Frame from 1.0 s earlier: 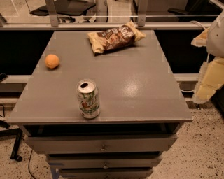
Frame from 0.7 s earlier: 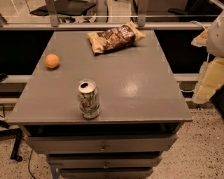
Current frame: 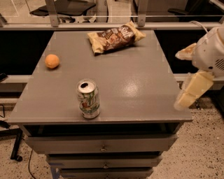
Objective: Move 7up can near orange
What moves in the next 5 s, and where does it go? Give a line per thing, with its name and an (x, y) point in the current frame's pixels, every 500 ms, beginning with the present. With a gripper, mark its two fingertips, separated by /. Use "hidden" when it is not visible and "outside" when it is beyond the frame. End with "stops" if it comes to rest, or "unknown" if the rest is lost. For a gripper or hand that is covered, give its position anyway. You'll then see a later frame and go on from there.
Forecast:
7up can: (89, 99) (89, 99) (89, 99) (89, 99) (89, 99) (89, 99) (89, 99) (88, 98) (86, 97) (88, 95) (95, 87)
robot gripper: (177, 107)/(176, 55) (146, 107)/(149, 59) (115, 107)/(123, 62) (110, 107)/(117, 61) (104, 108)/(112, 61) (95, 111)/(105, 64) (86, 115)/(97, 68) (78, 115)/(89, 75) (71, 109)/(81, 86) (73, 105)/(82, 85) (80, 97)/(89, 76)

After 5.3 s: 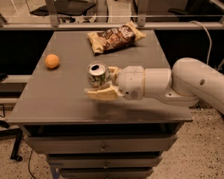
7up can: (99, 81) (99, 80) (95, 69) (87, 57) (70, 52) (58, 49) (59, 51) (61, 53) (63, 55) (62, 54) (61, 54)
orange: (52, 61) (52, 61) (52, 61) (52, 61) (51, 61) (47, 61) (37, 60) (37, 60) (39, 60) (43, 60) (44, 60)
robot gripper: (85, 91)/(93, 71) (85, 90)/(93, 69) (82, 78)/(90, 59) (74, 65)/(82, 49) (59, 59)/(66, 44) (47, 55)/(54, 42) (48, 57)/(55, 44) (51, 59)/(58, 46) (53, 60)/(59, 47) (52, 61)/(58, 46) (51, 66)/(57, 43)

